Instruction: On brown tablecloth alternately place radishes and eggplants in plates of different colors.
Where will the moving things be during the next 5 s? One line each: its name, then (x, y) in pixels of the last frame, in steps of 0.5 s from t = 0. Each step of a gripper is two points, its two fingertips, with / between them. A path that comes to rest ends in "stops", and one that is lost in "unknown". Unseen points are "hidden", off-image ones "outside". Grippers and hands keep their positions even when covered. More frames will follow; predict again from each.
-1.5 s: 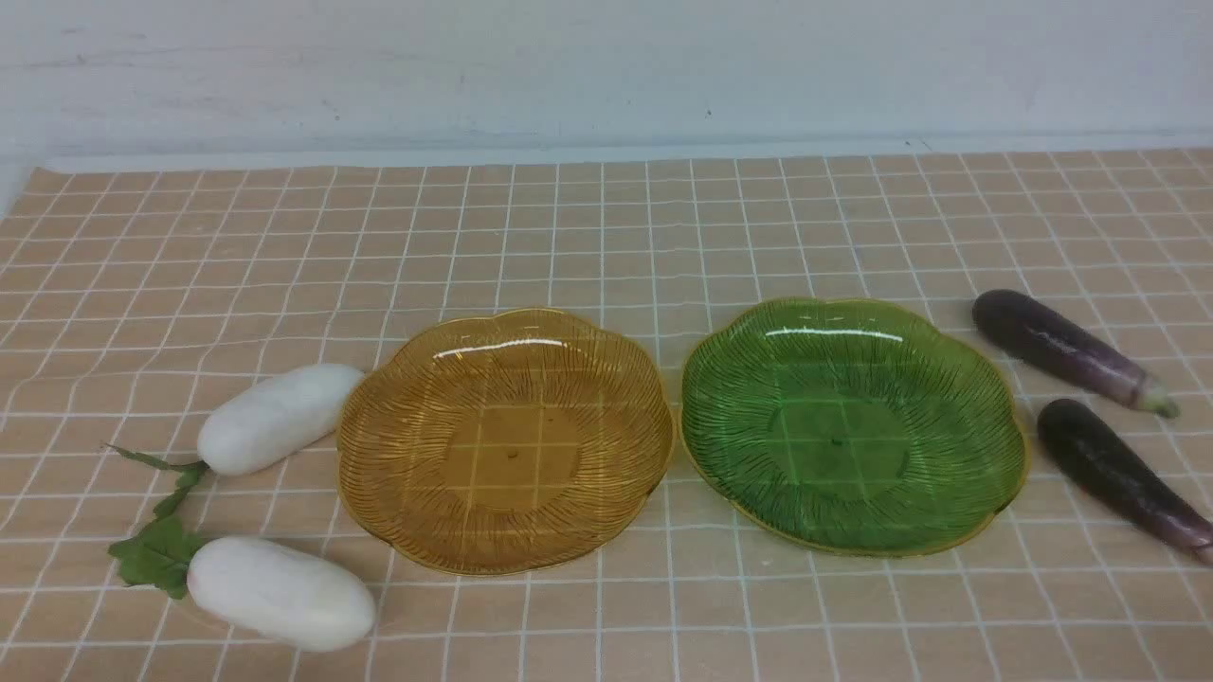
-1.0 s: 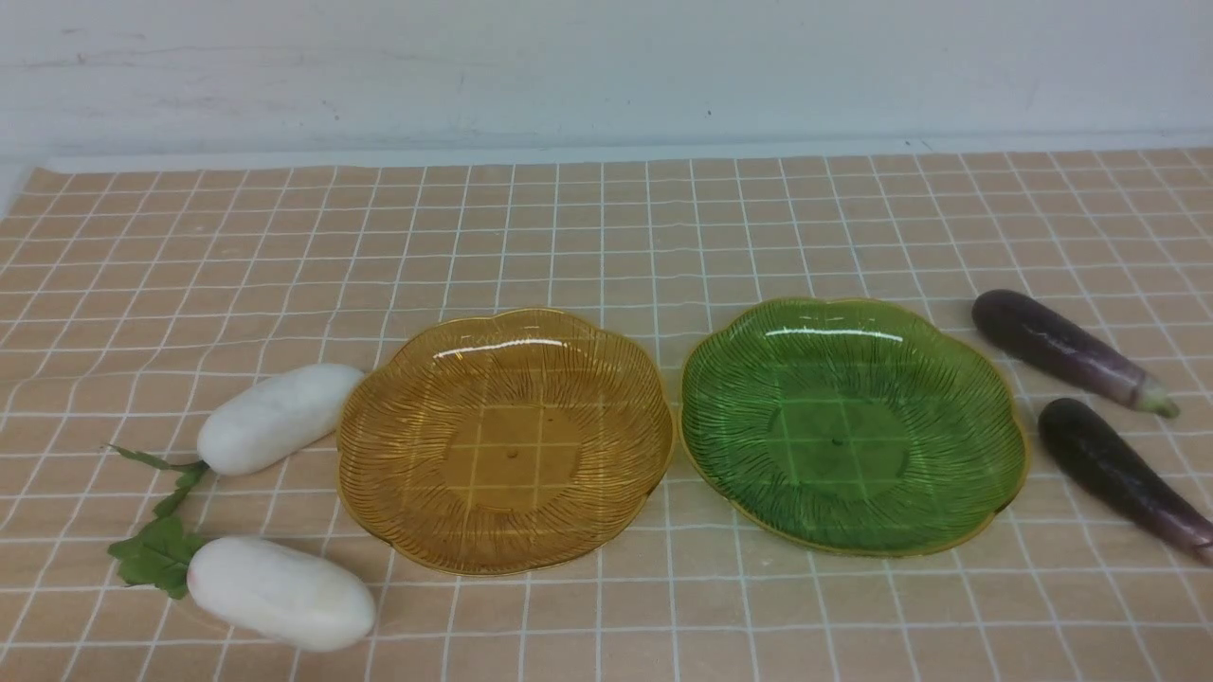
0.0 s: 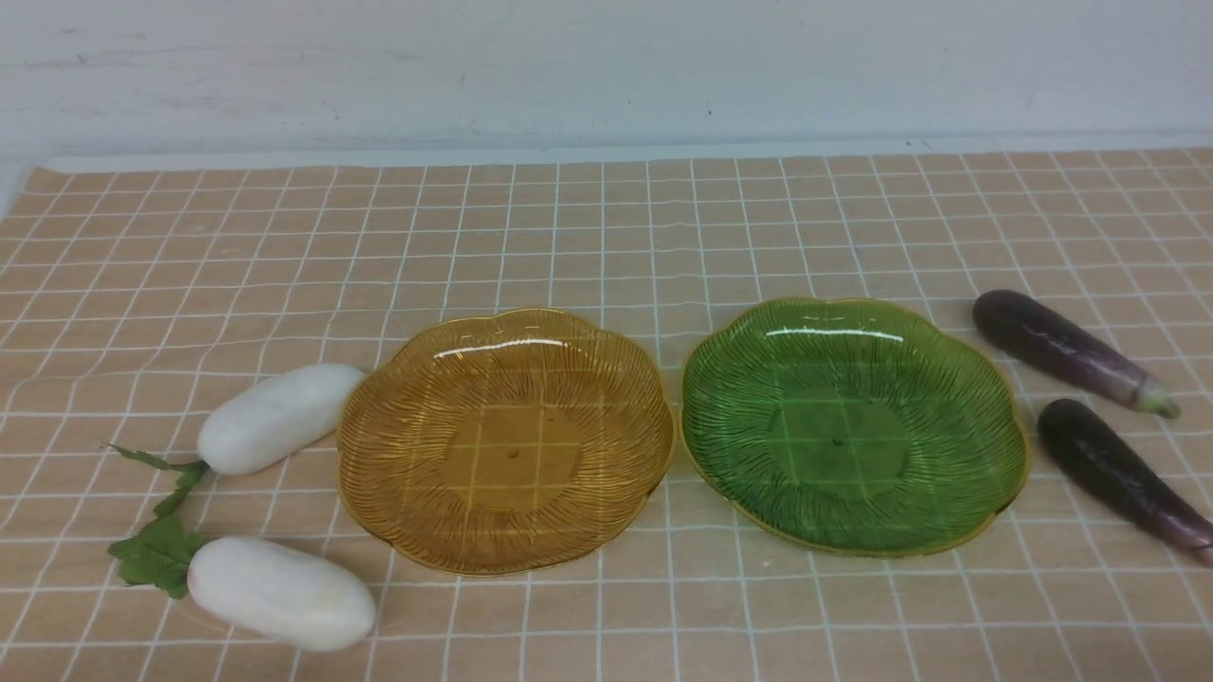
dark purple eggplant with pale stem: (1126, 475) (1126, 475) (1126, 475) (1129, 474) (1147, 467) (1046, 412) (904, 372) (817, 401) (802, 413) stops
purple eggplant with green stem: (1067, 350) (1067, 350) (1067, 350) (1067, 350) (1067, 350) (1067, 350) (1067, 350) (1067, 350) (1047, 337) (939, 309) (891, 407)
robot's left gripper: outside outside outside outside (96, 631)/(96, 631) (211, 610)/(211, 610) (246, 626)/(254, 622) (235, 631)/(265, 617) (235, 631)/(265, 617) (155, 638)/(220, 615) (161, 627)/(248, 574)
robot's right gripper: outside outside outside (1167, 505)/outside (1105, 498)/(1180, 474) (1042, 367)/(1096, 363) (879, 399)/(946, 392) (1030, 338)/(1102, 316) (1059, 382)/(1103, 363) (871, 367)/(918, 365) (833, 381)/(927, 376)

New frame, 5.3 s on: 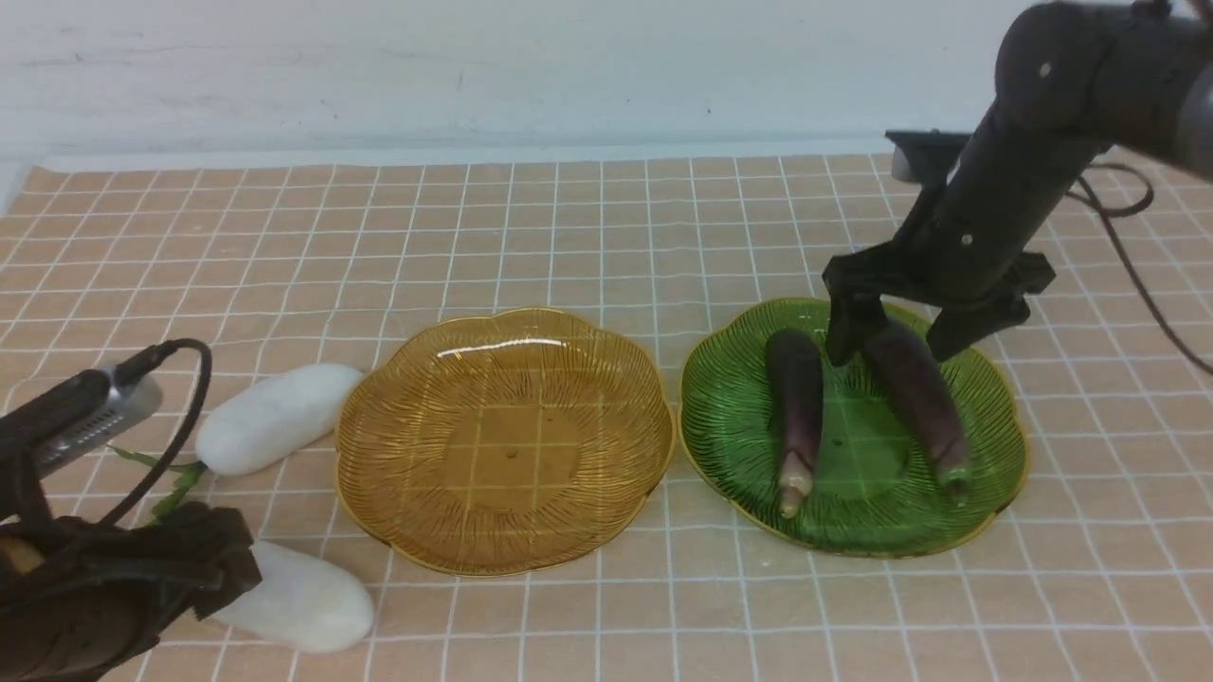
white radish with short leaves: (263, 587) (262, 563) (245, 572) (392, 494) (540, 417) stops
white radish with long leaves: (265, 426) (265, 426) (265, 426) (265, 426) (265, 426) (265, 426) (250, 429) (252, 397) (347, 407) (462, 430) (457, 436)
robot's left gripper: (219, 634)/(291, 571) (244, 613)/(294, 570) (330, 422)/(383, 400) (409, 408)/(500, 411) (240, 365)/(245, 366) (247, 398)/(321, 419) (226, 410)/(276, 425) (445, 412)/(500, 408) (442, 415)/(514, 409) (455, 333)/(457, 333) (428, 269)/(428, 269)
robot's right gripper: (838, 357)/(922, 351) (840, 357)/(920, 350) (839, 357)/(920, 350) (839, 357)/(920, 350) (839, 358)/(920, 351) (834, 385)/(913, 378) (834, 386)/(912, 379) (969, 192)/(971, 192) outside outside outside

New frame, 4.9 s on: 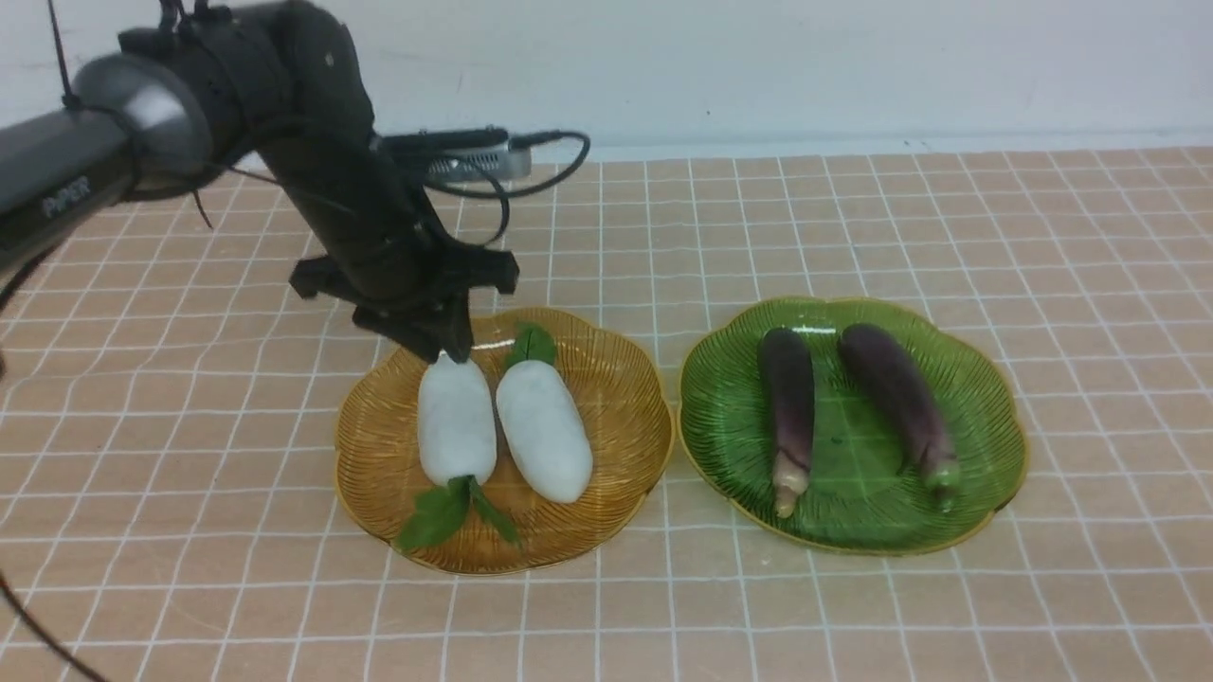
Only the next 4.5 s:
robot's left gripper: (431, 278)/(431, 278) (399, 209)/(399, 209) (232, 253)/(232, 253) (72, 566)/(72, 566) (71, 622)/(71, 622) (38, 449)/(38, 449) (71, 495)/(71, 495) (79, 634)/(79, 634) outside outside

